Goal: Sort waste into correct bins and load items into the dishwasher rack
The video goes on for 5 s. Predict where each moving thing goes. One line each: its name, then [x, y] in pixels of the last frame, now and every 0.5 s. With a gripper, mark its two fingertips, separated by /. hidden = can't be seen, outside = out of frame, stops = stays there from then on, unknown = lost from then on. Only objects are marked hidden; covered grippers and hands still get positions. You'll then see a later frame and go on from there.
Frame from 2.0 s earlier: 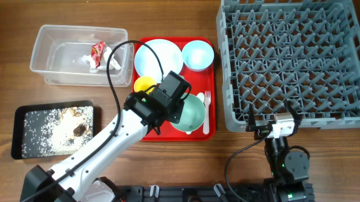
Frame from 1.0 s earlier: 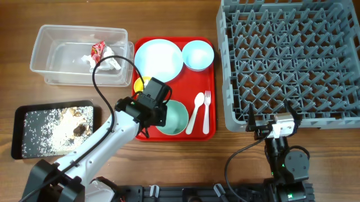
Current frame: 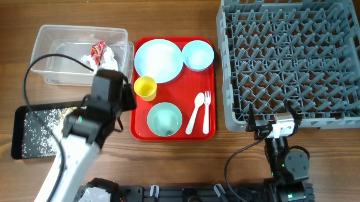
yellow cup: [146, 89] [146, 89] [147, 89] [148, 90] [148, 92] [155, 90] [167, 84] [180, 81] [191, 79] [200, 85] [203, 86]
robot's left gripper: [116, 92]/[130, 89] [132, 89]/[144, 87] [139, 91]/[140, 91] [135, 74]/[135, 74] [135, 89]/[135, 89] [141, 90]/[142, 90] [155, 84]/[155, 84] [173, 75]/[173, 75] [182, 74]/[182, 74] [190, 80]/[190, 80] [196, 81]/[196, 81]
robot's right gripper: [251, 105]/[283, 100] [251, 105]/[283, 100] [251, 105]/[283, 100] [251, 105]/[283, 100] [251, 105]/[283, 100] [236, 111]/[262, 100] [241, 111]/[243, 107] [215, 102]/[224, 88] [207, 96]/[208, 72] [208, 101]/[207, 74] [205, 103]/[203, 76]

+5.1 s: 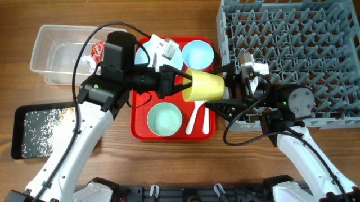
yellow cup: [204, 85] [206, 86] [208, 87] [222, 70] [243, 40] [256, 0] hidden [243, 6] [240, 7] [235, 12] [235, 13]
robot's left gripper: [196, 81]/[196, 81] [202, 83]/[202, 83] [200, 79]/[205, 85] [172, 57]/[183, 65] [153, 67]/[169, 68] [147, 74]/[168, 76] [148, 77]/[172, 81] [147, 78]/[171, 82] [147, 78]/[171, 82] [147, 79]/[171, 82] [142, 81]/[167, 83]
robot's right gripper: [205, 103]/[203, 76] [206, 101]/[204, 79] [206, 99]/[204, 79] [216, 88]/[217, 70] [239, 42]/[247, 35] outside [240, 3]/[259, 3] [237, 7]/[255, 7] [235, 8]/[253, 7] [233, 6]/[255, 5] [233, 12]/[256, 12]

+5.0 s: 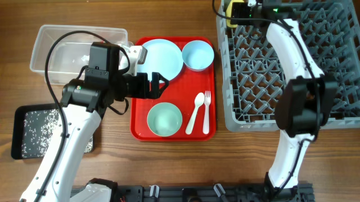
green bowl: [165, 119] [165, 119] [165, 119] [165, 119] [165, 120] [165, 121] [188, 92] [225, 44] [254, 7] [253, 15] [258, 31]
robot's left gripper: [142, 81]/[167, 83] [138, 87]/[164, 89] [98, 91]/[128, 89] [90, 104]/[122, 103] stops
robot's right gripper: [233, 12]/[256, 12] [235, 11]/[261, 9] [189, 61]/[208, 53] [175, 106]/[192, 96] [173, 116]/[188, 106] [175, 117]/[182, 113] [183, 90]/[184, 90] [243, 30]/[243, 30] [259, 5]/[259, 5] [256, 7]/[256, 7] [261, 23]/[261, 23]

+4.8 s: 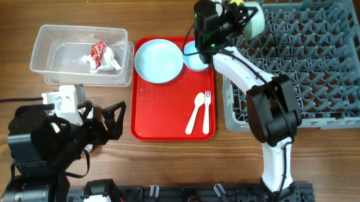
green bowl: [253, 20] [258, 33] [256, 32] [253, 31] [246, 36] [241, 40] [240, 41] [238, 43] stops
robot's right gripper: [256, 11]/[256, 11] [269, 22]/[269, 22] [260, 21]/[260, 21] [256, 23]/[260, 18] [241, 22]/[253, 13] [233, 25]/[246, 15] [230, 21]/[244, 16] [192, 18]/[213, 15] [154, 60]/[174, 46] [160, 49]/[187, 41] [186, 49]/[205, 50]

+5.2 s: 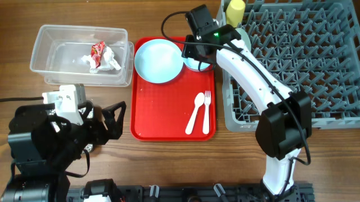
small light blue bowl: [198, 56] [198, 56] [198, 56] [198, 56] [189, 57] [189, 58] [202, 28] hidden [269, 51] [265, 66] [263, 66]
light blue plate: [159, 61] [159, 61] [159, 61] [159, 61] [150, 62] stops
robot's right gripper: [189, 51]/[205, 55] [196, 60]/[207, 72] [195, 62]/[205, 75] [192, 65]/[202, 77] [196, 70]/[196, 70] [198, 72]/[198, 72] [219, 41]/[219, 41] [274, 49]/[274, 49] [286, 56]/[286, 56] [280, 68]/[280, 68] [273, 68]/[273, 68]

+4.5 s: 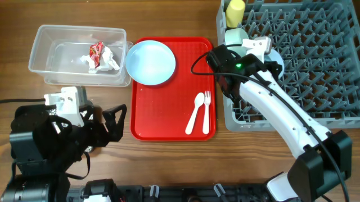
small light blue bowl: [265, 66] [263, 66] [260, 67] [253, 67] [247, 70] hidden hidden hidden hidden [238, 73] [238, 74]
robot's right gripper: [280, 68]/[280, 68] [273, 68]/[273, 68] [272, 66]/[272, 66] [264, 71]/[269, 69] [247, 86]/[269, 78] [241, 89]/[266, 81] [232, 89]/[258, 82] [229, 85]/[254, 82] [217, 92]/[217, 92] [217, 105]/[217, 105] [223, 107]/[223, 107]

